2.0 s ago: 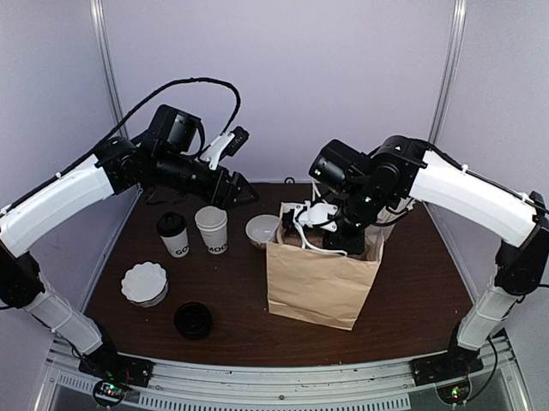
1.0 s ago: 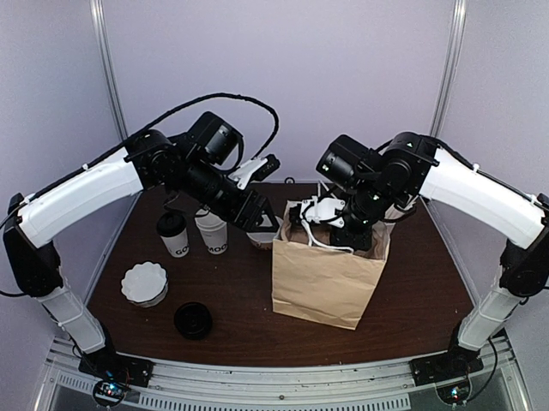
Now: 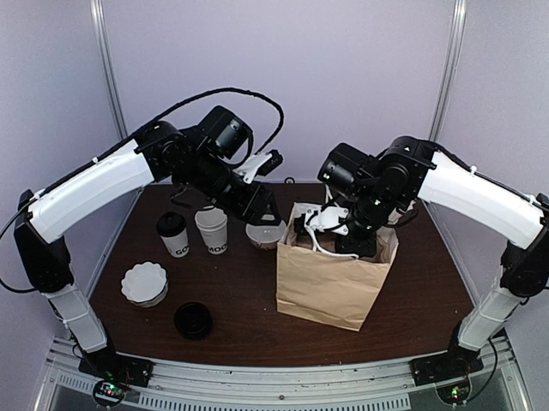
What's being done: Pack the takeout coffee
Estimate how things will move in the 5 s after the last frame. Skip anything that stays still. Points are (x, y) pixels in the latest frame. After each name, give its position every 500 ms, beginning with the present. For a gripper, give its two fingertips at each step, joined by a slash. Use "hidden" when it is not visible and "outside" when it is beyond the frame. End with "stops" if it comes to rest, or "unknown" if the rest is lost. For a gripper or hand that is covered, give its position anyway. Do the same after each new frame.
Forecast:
cardboard cup carrier: (337, 248) (333, 267) hidden hidden hidden hidden hidden hidden hidden hidden hidden
robot's left gripper: (262, 217)/(279, 223) (231, 182)/(251, 189) (226, 189)/(247, 196) (222, 196)/(244, 204) (220, 195)/(242, 202) (232, 191)/(253, 201) (271, 204)/(286, 218) (308, 188)/(317, 205) (333, 196)/(340, 213) (348, 181)/(350, 186) (336, 171)/(336, 171)
robot's right gripper: (341, 257)/(341, 247) (335, 272)/(336, 263) (332, 283)/(334, 274) (330, 291)/(333, 280) (329, 290)/(333, 269) (333, 277)/(336, 250) (345, 239)/(347, 211) (366, 223)/(365, 197) (364, 255)/(354, 226) (328, 260)/(327, 254) (328, 214)/(328, 214)

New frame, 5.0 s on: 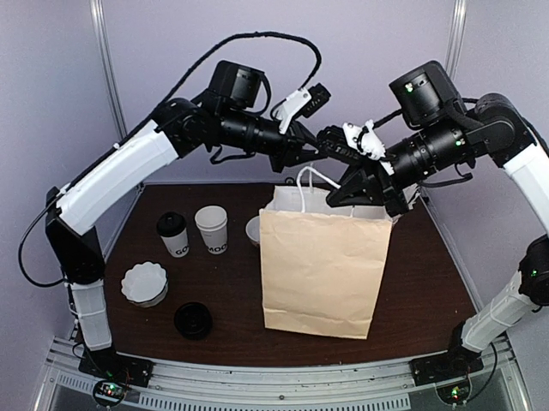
brown paper bag: (324, 261) (310, 225) (305, 249) (306, 258) (306, 264) (306, 264) (308, 260) (312, 248) (314, 236) (306, 232) (302, 243)
robot's left gripper: (328, 155)/(328, 156) (302, 121)/(302, 121) (301, 142)/(301, 142) (293, 140)/(302, 153) (262, 137)/(284, 164) (271, 188)/(281, 218) (280, 198)/(283, 223) (305, 192)/(305, 192) (301, 143)/(301, 143) (299, 151)/(299, 151) (296, 157)/(299, 163)
robot's right gripper: (329, 202)/(329, 202) (314, 186)/(314, 186) (311, 188)/(311, 188) (313, 208)/(309, 183) (365, 224)/(356, 181) (338, 259)/(328, 224) (319, 248)/(316, 233) (313, 213)/(313, 213) (323, 147)/(323, 147) (317, 164)/(317, 164) (317, 195)/(317, 192)

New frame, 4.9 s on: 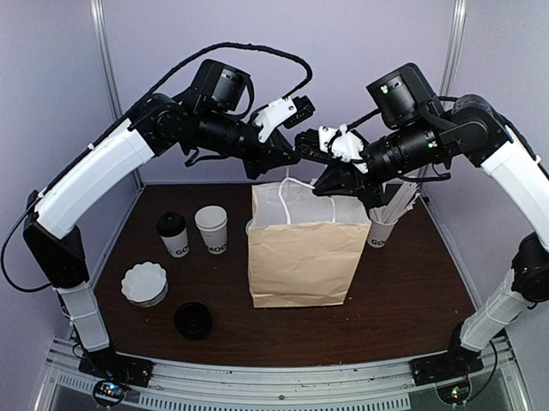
brown paper bag: (305, 245) (282, 230) (293, 241) (292, 241) (291, 240) (291, 240) (295, 250) (303, 282) (297, 272) (290, 260) (286, 252)
robot's left gripper: (298, 160)/(298, 160) (277, 140)/(296, 173) (233, 137)/(253, 161) (254, 179)/(269, 203) (267, 178)/(281, 197) (275, 190)/(276, 190) (286, 213)/(286, 213) (291, 249)/(291, 249) (303, 281)/(303, 281) (293, 228)/(293, 228) (284, 210)/(284, 210)
robot's right gripper: (315, 190)/(315, 190) (334, 178)/(335, 145) (350, 215)/(353, 186) (337, 224)/(337, 197) (345, 227)/(345, 199) (372, 224)/(375, 199) (382, 222)/(389, 201) (387, 218)/(396, 197) stops

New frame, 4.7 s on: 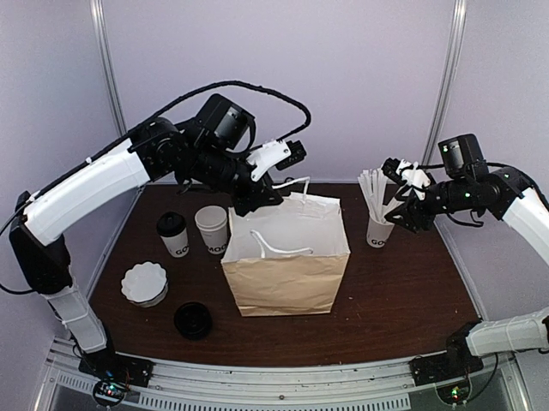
white coffee cup with black lid: (173, 235) (173, 235) (173, 235) (173, 235) (173, 235) (173, 235) (173, 235) (174, 236) (179, 234) (196, 251) (243, 297)
robot's left gripper: (281, 202)/(281, 202) (272, 196)/(283, 210) (183, 159)/(209, 182) (153, 209)/(181, 222) (154, 215)/(181, 222) (159, 215)/(185, 222) (160, 216)/(184, 222) (161, 219)/(184, 225) (160, 213)/(182, 219) (168, 221)/(189, 236) (233, 271)/(248, 299)
robot's right gripper: (386, 217)/(396, 198) (386, 219)/(395, 200) (381, 223)/(390, 203) (380, 227)/(389, 207) (380, 232)/(388, 212) (379, 234)/(388, 213) (379, 233)/(387, 213) (380, 235)/(388, 215) (380, 235)/(388, 214) (380, 225)/(389, 207) (382, 222)/(391, 205)

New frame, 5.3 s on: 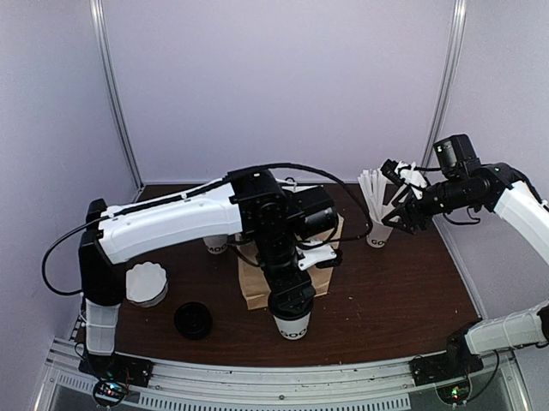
robot's left gripper: (285, 285)/(299, 311) (294, 293)/(307, 325) (310, 273)/(323, 308) (259, 177)/(270, 223) (210, 186)/(231, 207) (195, 184)/(219, 199) (195, 182)/(219, 197) (196, 184)/(220, 199) (198, 185)/(221, 200) stops
robot's right gripper: (384, 222)/(393, 204) (386, 222)/(395, 205) (387, 227)/(396, 208) (371, 264)/(367, 229) (337, 309)/(321, 270) (311, 317)/(296, 279) (308, 330)/(291, 294) (306, 332)/(291, 298) (300, 328)/(287, 294) (304, 327)/(291, 293) (305, 326)/(292, 293)

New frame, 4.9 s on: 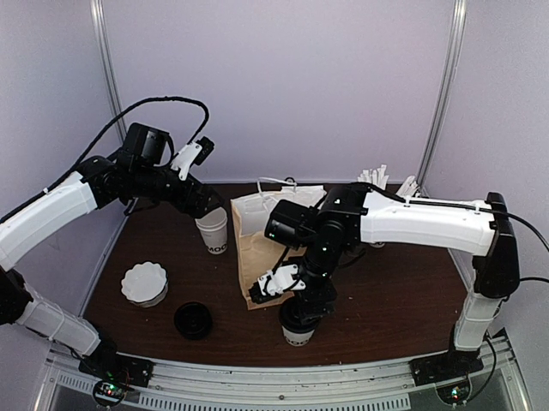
brown paper bag: (286, 247) (286, 247) (286, 247) (286, 247) (286, 247) (287, 247) (291, 249) (295, 251) (296, 256) (295, 261) (294, 270)
white coffee cup with black lid: (298, 321) (298, 321) (298, 321) (326, 300) (361, 273) (375, 249) (350, 231) (326, 213) (319, 229) (317, 257) (321, 271)
robot's left gripper: (200, 187)/(223, 202) (201, 188)/(224, 203) (202, 188)/(224, 203) (214, 191)/(232, 205) (250, 184)/(263, 198) (264, 199)/(268, 203) (274, 207)/(274, 207) (276, 207)/(276, 207) (280, 209)/(280, 209) (279, 214)/(281, 216) (285, 220)/(293, 235)
robot's right gripper: (305, 323)/(292, 290) (307, 328)/(293, 296) (307, 330)/(294, 300) (317, 318)/(304, 288) (370, 302)/(361, 272) (396, 234)/(397, 206) (371, 184)/(374, 155) (343, 209)/(343, 175) (325, 243)/(322, 208) (331, 267)/(326, 232) (337, 279)/(329, 244)

